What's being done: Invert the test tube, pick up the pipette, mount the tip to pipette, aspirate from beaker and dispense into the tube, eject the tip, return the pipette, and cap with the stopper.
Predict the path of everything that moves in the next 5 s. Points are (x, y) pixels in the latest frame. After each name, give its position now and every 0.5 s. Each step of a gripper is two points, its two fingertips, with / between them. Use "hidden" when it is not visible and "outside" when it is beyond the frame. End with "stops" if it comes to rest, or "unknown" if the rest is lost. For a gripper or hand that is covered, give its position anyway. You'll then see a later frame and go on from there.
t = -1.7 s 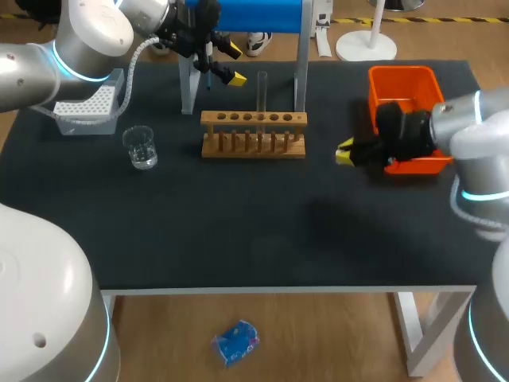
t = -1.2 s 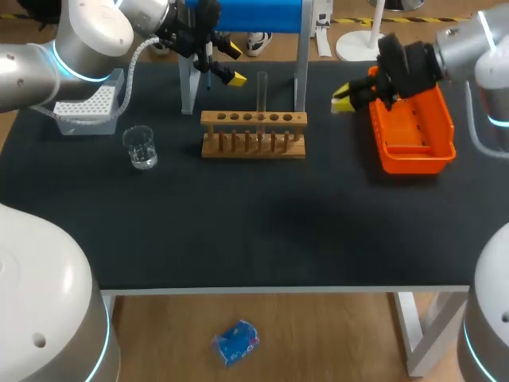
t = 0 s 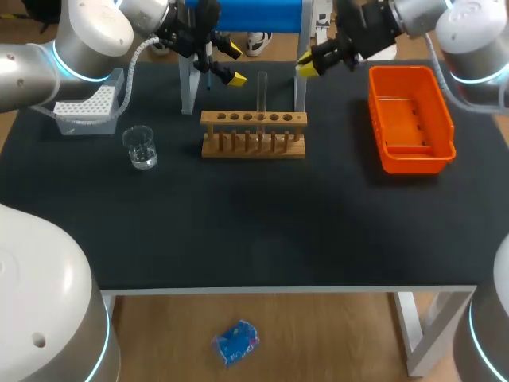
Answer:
small white stopper: (301, 72) (276, 65) (261, 63) (258, 64) (259, 64) (260, 69) (262, 68) (262, 72) stops
robot's right gripper: (298, 74)/(297, 69) (269, 64)/(268, 59) (256, 61)/(255, 56) (254, 65)/(253, 60) (255, 63)/(254, 58) (257, 69)/(256, 65) (258, 68)/(257, 63) (258, 72)/(257, 67) (258, 75)/(257, 70) stops

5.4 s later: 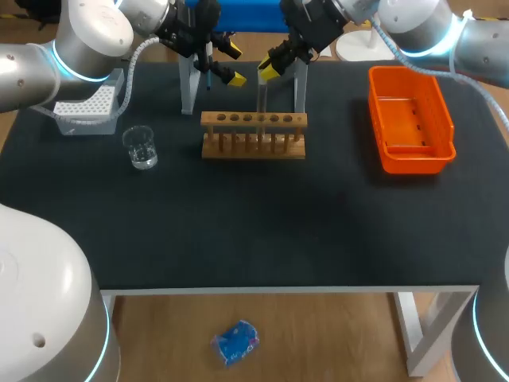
robot's right gripper: (260, 79)/(259, 75) (262, 82)/(259, 68) (262, 75)/(257, 51) (254, 68)/(253, 63) (252, 65)/(251, 65) (253, 68)/(252, 68) (253, 68)/(252, 68) (252, 70)/(252, 69) (252, 69)/(252, 69) (252, 63)/(252, 63) (261, 56)/(261, 56)

